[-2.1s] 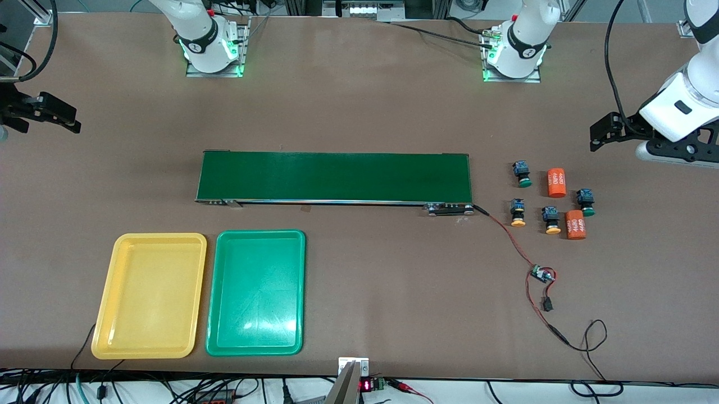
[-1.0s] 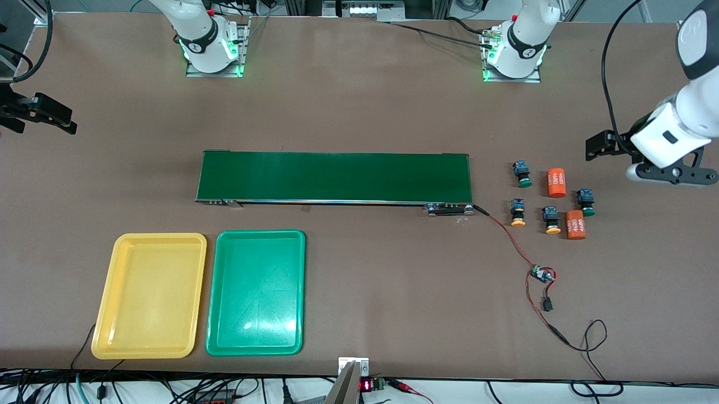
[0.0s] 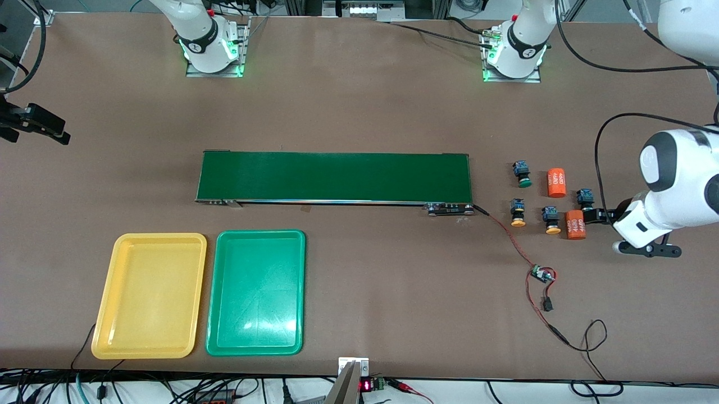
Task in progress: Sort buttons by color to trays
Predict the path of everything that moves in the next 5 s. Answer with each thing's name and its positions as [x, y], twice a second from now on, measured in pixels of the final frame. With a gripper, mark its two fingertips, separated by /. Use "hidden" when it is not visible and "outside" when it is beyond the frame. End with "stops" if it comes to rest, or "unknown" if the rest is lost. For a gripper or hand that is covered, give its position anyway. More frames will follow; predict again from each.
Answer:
orange cylinder: [575, 224] [575, 224] [575, 224] [575, 224] [579, 223] [572, 215] [524, 202] hidden hidden [431, 168] [426, 168]
robot's left gripper: [587, 221]/[621, 223] [583, 223]/[614, 226] [570, 227]/[598, 231] [568, 226]/[591, 229] [570, 226]/[586, 228] [571, 211]/[588, 216] [504, 185]/[515, 197] [459, 175]/[464, 192] [441, 170]/[444, 189] [468, 167]/[480, 197] [515, 181]/[542, 200]
robot's right gripper: [18, 138]/[66, 141] [20, 139]/[67, 141] [20, 138]/[67, 140] [22, 133]/[69, 135] [18, 131]/[66, 134] [12, 130]/[59, 134] [12, 131]/[59, 134] [9, 130]/[56, 134] stops

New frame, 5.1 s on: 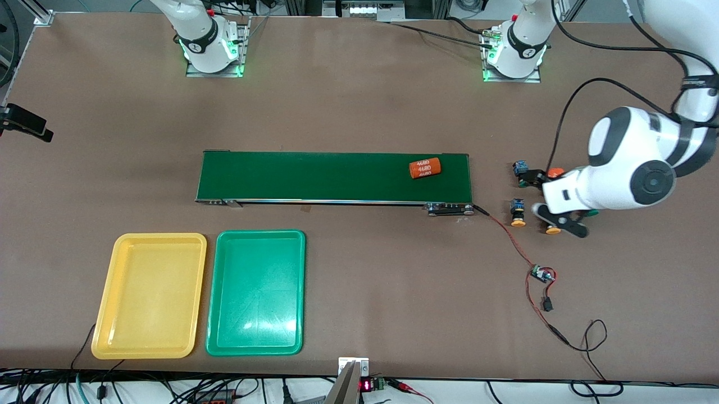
orange cylinder: [425, 168] [420, 172] [414, 177] [408, 175] [401, 174] [394, 174] [387, 174] [380, 174] [374, 174] [367, 174] [360, 174]
green push button: [586, 202] [586, 202] [586, 202] [587, 202] [560, 195] [518, 185] [476, 175] [446, 173] [435, 174] [428, 174] [422, 175]
robot's left gripper: [526, 183]/[554, 199] [590, 194]/[626, 202] [595, 205]/[628, 205] [576, 203]/[603, 201] [578, 202]/[591, 201] [555, 188]/[570, 190] [474, 177]/[488, 180] [432, 175]/[445, 176] [428, 174]/[447, 176] [469, 186]/[502, 183] [512, 205]/[546, 204]
robot's right gripper: [3, 132]/[49, 138] [2, 134]/[47, 140] outside/[45, 142] outside/[45, 143] outside/[41, 145] outside/[40, 145] outside/[38, 146] stops

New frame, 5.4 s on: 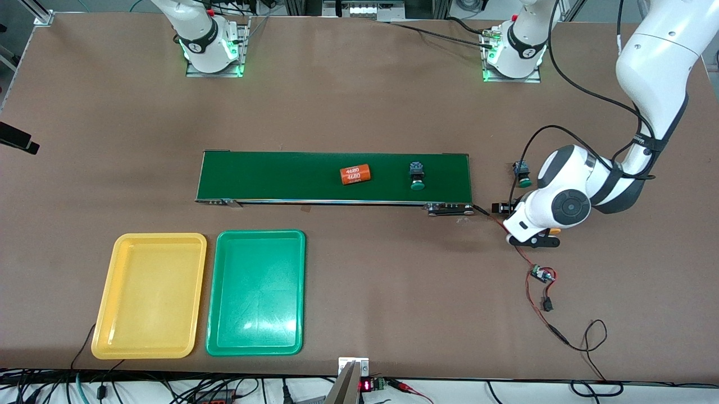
orange cylinder: [355, 174] [348, 174] [341, 174] [335, 174] [328, 174] [321, 174] [314, 174] [307, 174] [300, 174] [294, 173] [287, 173]
green push button: [417, 175] [410, 175] [403, 175] [396, 175] [389, 175] [383, 175] [376, 175] [370, 175] [363, 175] [357, 175] [350, 175]
yellow push button: [518, 212] [518, 212] [518, 212] hidden hidden hidden hidden hidden [416, 181] [409, 181] [403, 181]
yellow push button: [552, 220] [552, 220] [552, 220] [552, 220] [552, 220] [552, 220] [552, 220] [552, 220] [550, 220] [546, 220] [534, 210]
robot's left gripper: [499, 209]/[530, 210] [501, 208]/[529, 209] [507, 203]/[517, 204] [471, 184]/[482, 186] [433, 170]/[444, 172] [430, 173]/[451, 176] [468, 188]/[502, 187] [541, 209]/[576, 207] [539, 217]/[570, 219] [535, 213]/[553, 214] [530, 203]/[543, 205]
robot's right gripper: outside/[35, 150] outside/[34, 150] outside/[35, 150] outside/[34, 150] [4, 146]/[48, 152] [35, 152]/[78, 153] [40, 154]/[83, 155] [54, 155]/[98, 156] [55, 159]/[97, 162] [79, 166]/[119, 167] [173, 170]/[210, 168]

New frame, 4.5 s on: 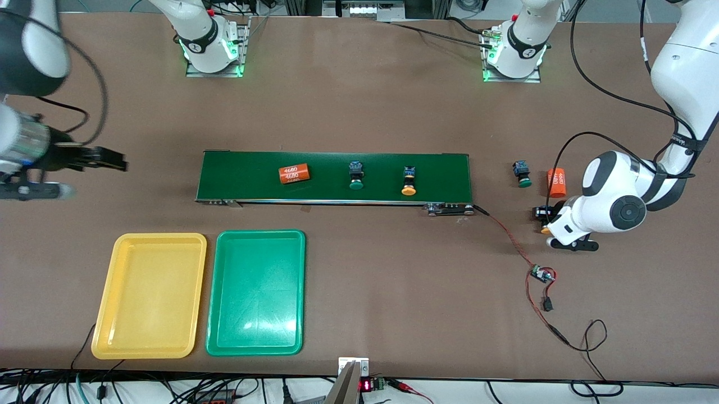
orange cylinder: [293, 173] [286, 173] [281, 173] hidden [266, 173] [260, 173] [254, 173] [247, 173] hidden hidden hidden
green push button: [356, 175] [349, 175] [342, 175] [335, 175] [329, 175] hidden hidden hidden [238, 255] [237, 266] [236, 275]
yellow push button: [409, 181] [402, 181] [395, 181] [388, 181] [382, 181] [375, 181] [369, 181] [363, 181] [356, 180] [349, 180] [342, 180]
yellow push button: [546, 220] [532, 209] [464, 184] hidden [430, 181] [423, 183] [416, 183] [410, 183] [403, 183] [396, 183] [389, 183]
robot's left gripper: [536, 213]/[553, 214] [527, 202]/[540, 204] [461, 181]/[474, 184] [427, 170]/[439, 173] [425, 175]/[446, 178] [473, 179]/[506, 179] [512, 182]/[545, 182] [512, 176]/[543, 177] [507, 171]/[534, 172] [513, 171]/[525, 172] [495, 180]/[508, 182]
robot's right gripper: [86, 167]/[126, 167] [178, 169]/[214, 168] [259, 167]/[294, 167] [295, 169]/[328, 169] [306, 172]/[338, 170] [307, 172]/[335, 173] [313, 174]/[326, 177] [285, 204]/[300, 209] [238, 242]/[253, 246] [233, 268]/[247, 271] [220, 272]/[248, 277]

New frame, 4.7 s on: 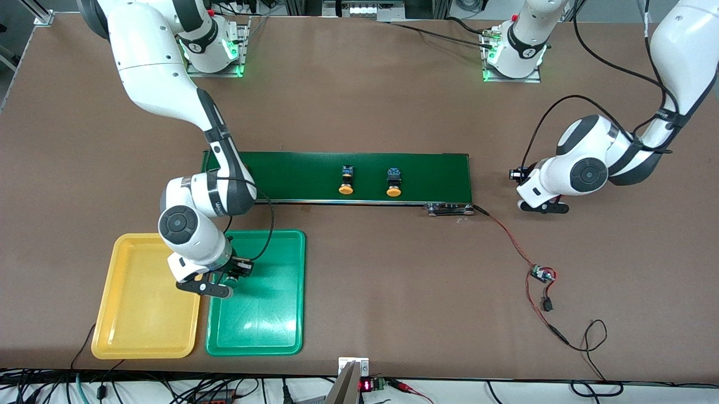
orange cylinder: hidden hidden hidden [212, 175] [205, 177] [194, 182] [182, 186] [171, 196] hidden hidden hidden
orange cylinder: hidden hidden [556, 182] [556, 182] hidden hidden [556, 182] [555, 183] [545, 182] [532, 181] [515, 179]
yellow push button: [346, 180] [339, 180] [332, 180] [327, 180] hidden hidden [297, 187] [199, 226] [172, 245] [170, 258] [167, 270]
yellow push button: [393, 183] [386, 182] [380, 182] [373, 182] [366, 182] [359, 182] [353, 182] [347, 182] [340, 182] [334, 182] [327, 182]
green push button: [524, 178] hidden hidden [433, 180] [426, 181] [419, 181] [412, 181] [407, 181] [401, 180] [394, 180] [387, 180]
robot's left gripper: [516, 176]/[528, 176] [469, 175]/[483, 177] [433, 174]/[449, 175] [452, 183]/[484, 182] [510, 187]/[546, 191] [541, 192]/[577, 197] [561, 192]/[594, 197] [549, 181]/[579, 188] [543, 180]/[563, 184] [542, 181]/[558, 186] [503, 174]/[515, 187]
robot's right gripper: [228, 271]/[243, 274] [225, 267]/[256, 272] [251, 218]/[285, 222] [297, 172]/[329, 180] [300, 174]/[331, 182] [304, 175]/[325, 181] [294, 184]/[304, 188] [203, 224]/[214, 228] [155, 254]/[167, 255] [153, 267]/[173, 267] [156, 251]/[189, 252]

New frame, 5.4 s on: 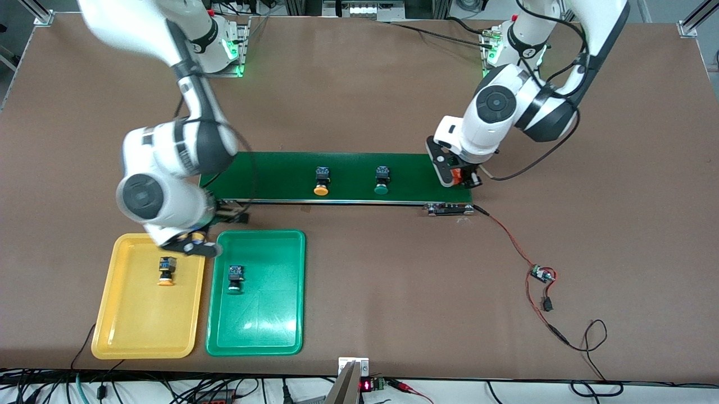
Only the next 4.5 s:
orange cylinder: [458, 174] [446, 176] [434, 179] [427, 176] [419, 174] [412, 174] [407, 175] [399, 175] [392, 175] [385, 175]
yellow push button: [321, 181] [314, 181] [309, 181] hidden hidden [256, 214] [177, 244] [133, 266] [129, 272] [133, 279]
green push button: [382, 180] [375, 180] [368, 180] [362, 180] [355, 180] [348, 180] [341, 180] [334, 180] [327, 180] [319, 180]
robot's left gripper: [455, 168]/[462, 183] [441, 167]/[447, 184] [444, 165]/[456, 193] [499, 162]/[528, 185] [559, 157]/[600, 163] [598, 137]/[643, 139] [595, 146]/[640, 148] [593, 145]/[638, 147] [593, 145]/[638, 147] [587, 144]/[632, 147]
robot's right gripper: [204, 215]/[238, 220] [271, 179]/[303, 188] [286, 173]/[317, 181] [292, 183]/[320, 191] [295, 189]/[307, 193] [248, 216]/[259, 221] [162, 255]/[174, 258] [121, 275]/[134, 275] [120, 281]/[133, 281] [112, 286]/[139, 285]

